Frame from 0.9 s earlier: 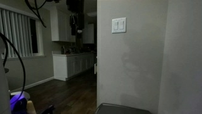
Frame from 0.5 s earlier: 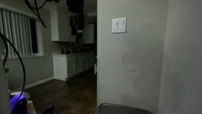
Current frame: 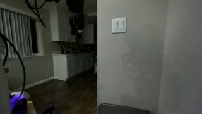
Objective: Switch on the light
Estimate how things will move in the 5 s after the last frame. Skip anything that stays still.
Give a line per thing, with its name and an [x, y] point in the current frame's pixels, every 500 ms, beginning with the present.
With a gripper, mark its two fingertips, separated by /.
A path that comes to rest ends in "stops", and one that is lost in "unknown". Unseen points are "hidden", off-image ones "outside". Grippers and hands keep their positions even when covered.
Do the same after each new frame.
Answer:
black robot gripper: [74, 35]/[80, 38] [74, 35]/[80, 38] [83, 32]/[90, 34] [92, 28]/[99, 29] [101, 26]/[106, 27] [108, 26]/[111, 25] [113, 25]/[114, 24] [114, 25]/[115, 24] [115, 25]/[116, 24] [113, 26]/[115, 25] [107, 29]/[109, 28]

